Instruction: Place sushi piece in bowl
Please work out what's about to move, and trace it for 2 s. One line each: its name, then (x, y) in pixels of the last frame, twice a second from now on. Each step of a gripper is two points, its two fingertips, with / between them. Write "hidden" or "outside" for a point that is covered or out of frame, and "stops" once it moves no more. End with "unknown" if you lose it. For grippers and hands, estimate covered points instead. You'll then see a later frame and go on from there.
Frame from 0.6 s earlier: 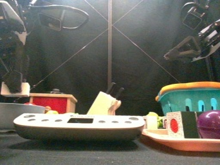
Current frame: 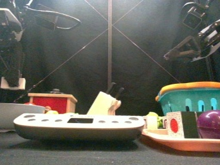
white sushi piece: (13, 84) (9, 91) (5, 99) (7, 103) (8, 105)
robot's left gripper: (21, 79)/(16, 77) (12, 86)/(11, 85) (12, 95)/(10, 92) stops

